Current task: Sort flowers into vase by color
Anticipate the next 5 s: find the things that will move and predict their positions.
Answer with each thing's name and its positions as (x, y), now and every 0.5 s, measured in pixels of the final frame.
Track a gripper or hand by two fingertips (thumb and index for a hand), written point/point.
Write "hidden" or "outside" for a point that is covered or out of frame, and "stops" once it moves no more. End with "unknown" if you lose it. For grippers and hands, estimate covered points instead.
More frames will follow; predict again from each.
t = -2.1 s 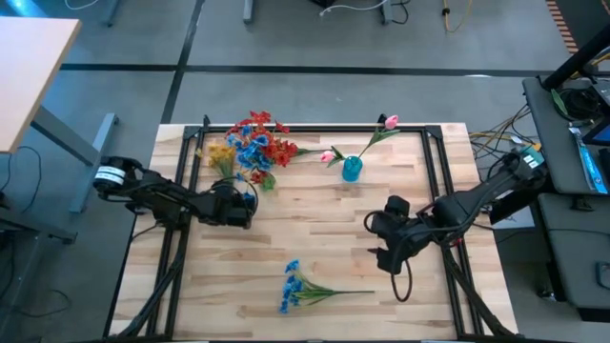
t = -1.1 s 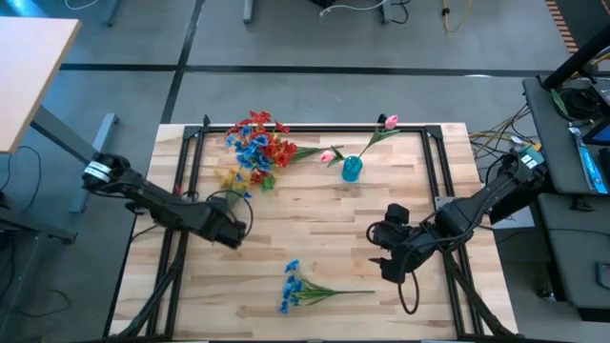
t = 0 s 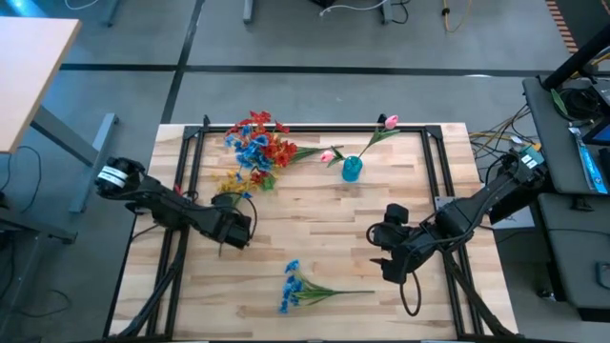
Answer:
yellow flower bunch: (232, 194) (243, 207) (271, 232) (305, 250) (331, 252) (333, 236) (336, 222) (353, 175) (362, 161) (371, 146) (372, 142)
robot's left gripper: (222, 214)/(231, 216) (223, 225)/(224, 225) (251, 248)/(252, 248) (291, 255)/(291, 255) (311, 245)/(311, 245) (316, 235)/(316, 236) (312, 226)/(312, 235) (282, 209)/(285, 227) (274, 218)/(276, 235) (271, 213)/(274, 229) (271, 212)/(274, 229)
robot's right gripper: (371, 260)/(373, 234) (371, 260)/(372, 234) (354, 269)/(353, 243) (321, 260)/(320, 232) (323, 260)/(321, 231) (309, 250)/(308, 232) (307, 236)/(307, 236) (344, 164)/(344, 163) (361, 134)/(361, 134) stops

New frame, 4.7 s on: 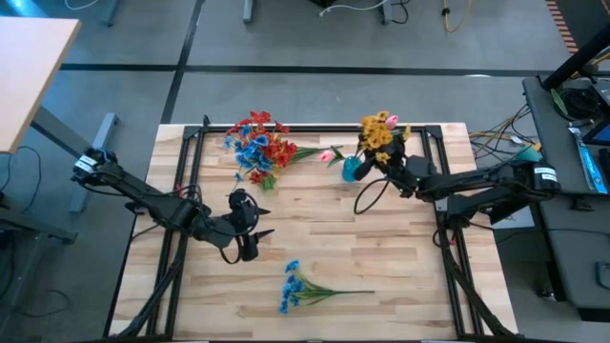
yellow flower bunch: (375, 140) (370, 143) (366, 145) (360, 147) (353, 146) stops
robot's left gripper: (271, 213)/(274, 229) (271, 212)/(274, 229) (270, 212)/(274, 229) (270, 213)/(274, 229) (270, 213)/(274, 228) (270, 213)/(275, 229) (272, 219)/(277, 234) (269, 238)/(272, 253) (256, 271)/(258, 286) (258, 289)/(259, 304) (261, 284)/(263, 299)
robot's right gripper: (359, 135)/(359, 134) (357, 135)/(357, 135) (355, 137)/(359, 134) (347, 153)/(359, 142) (347, 161)/(363, 146) (356, 172)/(371, 158) (358, 194)/(370, 181) (367, 257)/(376, 247) (372, 295)/(383, 276) (346, 302)/(352, 277) (326, 310)/(326, 284)

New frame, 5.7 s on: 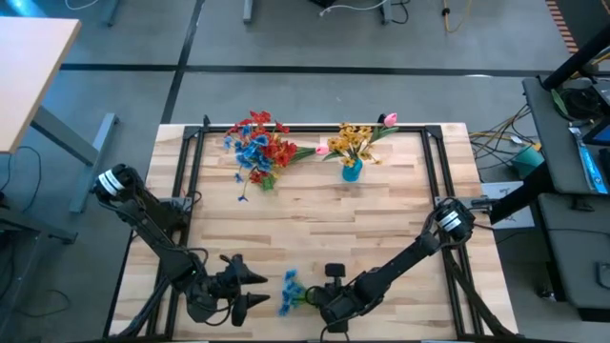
blue flower bunch: (306, 294) (303, 294) (300, 294) (297, 290) (293, 292) (287, 286) (280, 278) (267, 260) (226, 203) (190, 156) (190, 157)
robot's left gripper: (268, 282)/(270, 297) (288, 295)/(287, 313) (313, 296)/(313, 316) (305, 265)/(310, 282) (308, 276)/(311, 294) (303, 271)/(308, 290) (308, 277)/(309, 278) (292, 249)/(293, 249) (247, 195)/(248, 195) (211, 142)/(211, 142) (198, 136)/(198, 136)
robot's right gripper: (322, 298)/(322, 297) (317, 299)/(317, 298) (305, 291)/(305, 290) (301, 283)/(301, 282) (301, 288)/(301, 287) (299, 283)/(299, 282) (297, 282)/(295, 277) (305, 282)/(300, 262) (317, 249)/(315, 227) (307, 240)/(306, 219) (305, 241)/(304, 220)

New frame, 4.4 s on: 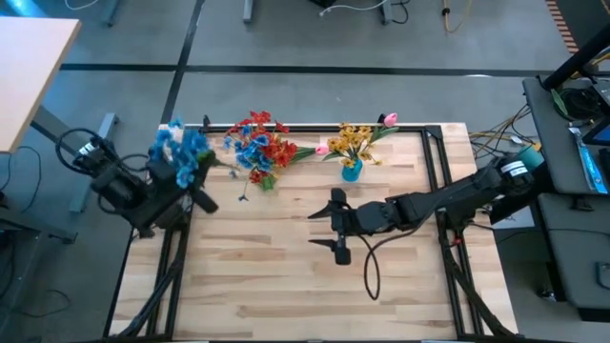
blue flower bunch: (190, 155) (190, 157) (191, 158) (189, 162) (188, 166) (171, 152) (181, 155) (202, 153) (215, 150) (222, 148) (233, 149)
robot's left gripper: (214, 151)/(214, 151) (196, 131)/(196, 131) (210, 156)/(210, 156) (218, 175)/(218, 175) (210, 166)/(210, 166) (198, 148)/(198, 148) (208, 152)/(208, 152) (227, 148)/(227, 148) (237, 149)/(237, 149) (242, 149)/(242, 149) (248, 151)/(248, 151)

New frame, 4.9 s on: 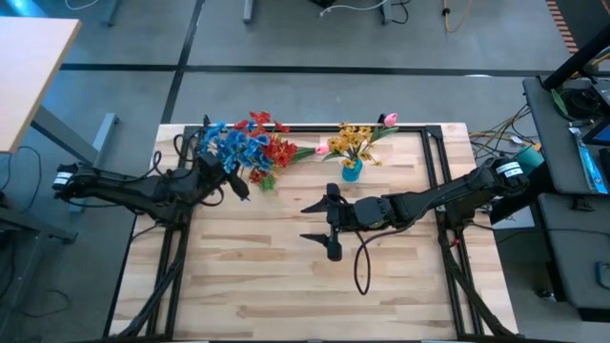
blue flower bunch: (232, 149) (240, 151) (248, 154) (255, 156) stops
robot's left gripper: (246, 150)/(246, 150) (252, 153)/(252, 153) (257, 156)/(257, 156) (261, 160)/(261, 160) (260, 160)/(260, 160) (258, 159)/(265, 165) (256, 161)/(266, 172) (251, 159)/(263, 172) (247, 160)/(260, 172) (247, 166)/(262, 182) (245, 169)/(258, 188)

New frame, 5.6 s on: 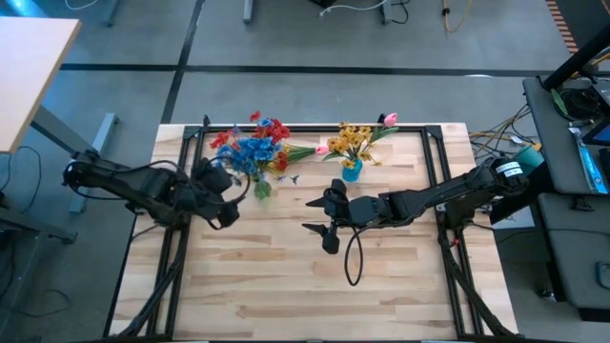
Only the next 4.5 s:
human hand: outside outside outside outside (400, 338)/(415, 319) (421, 306)/(446, 294) outside outside outside outside
robot's left gripper: (234, 176)/(245, 196) (214, 168)/(226, 189) (202, 162)/(213, 183) (187, 140)/(203, 155) (190, 143)/(208, 155) (195, 151)/(213, 163) (199, 164)/(217, 175) (193, 178)/(209, 188) (200, 180)/(216, 190) (213, 194)/(228, 208)
robot's right gripper: (302, 223)/(306, 205) (302, 223)/(306, 205) (314, 216)/(317, 197) (316, 134)/(323, 116) (327, 82)/(333, 68) (364, 72)/(372, 63) (359, 91)/(363, 87) (355, 81)/(358, 75) (339, 119)/(340, 115) (342, 204)/(342, 201)

